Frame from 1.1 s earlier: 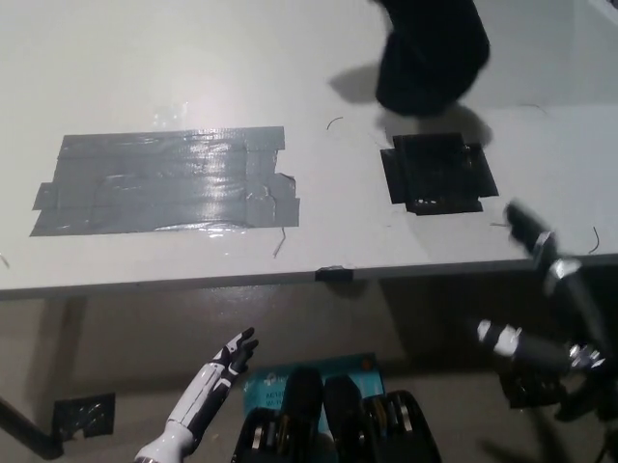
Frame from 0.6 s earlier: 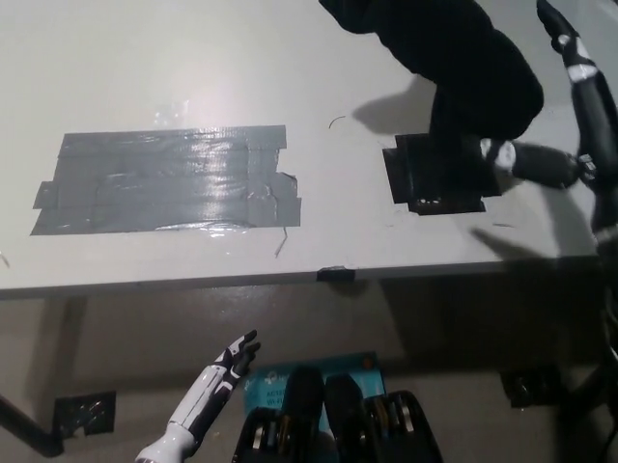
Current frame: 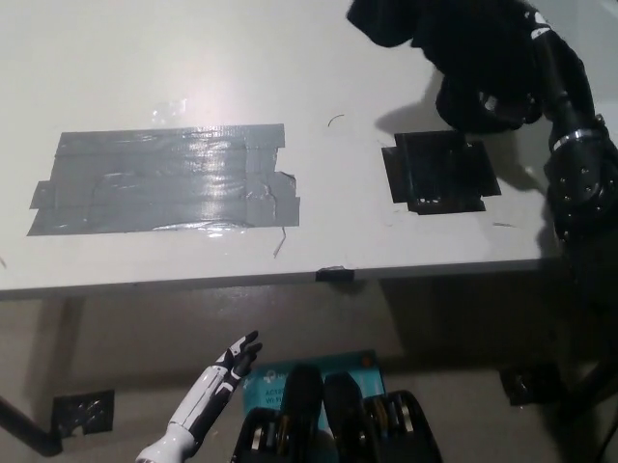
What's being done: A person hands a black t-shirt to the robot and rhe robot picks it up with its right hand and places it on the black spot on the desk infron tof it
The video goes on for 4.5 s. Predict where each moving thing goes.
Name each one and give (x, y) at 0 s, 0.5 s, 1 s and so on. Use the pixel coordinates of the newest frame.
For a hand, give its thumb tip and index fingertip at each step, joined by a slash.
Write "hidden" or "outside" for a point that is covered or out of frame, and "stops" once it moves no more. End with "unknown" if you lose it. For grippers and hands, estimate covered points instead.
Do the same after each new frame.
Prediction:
black t-shirt: (475, 50) (481, 61) (460, 70) (426, 155) (420, 169) stops
left robot hand: (254, 356)/(257, 333) (254, 355)/(257, 331) (255, 350)/(259, 326) (256, 347)/(260, 323) (257, 345)/(261, 321) (257, 346)/(261, 322) (257, 346)/(261, 322) (257, 346)/(261, 322) (261, 338)/(265, 314) (267, 326)/(270, 303)
right robot hand: (480, 98)/(514, 10) (497, 100)/(526, 13) (495, 83)/(515, 13) (463, 142)/(443, 82) (459, 196)/(446, 132) (459, 211)/(453, 133) (461, 229)/(474, 138) (484, 260)/(498, 157) (474, 320)/(489, 205) (425, 351)/(462, 238)

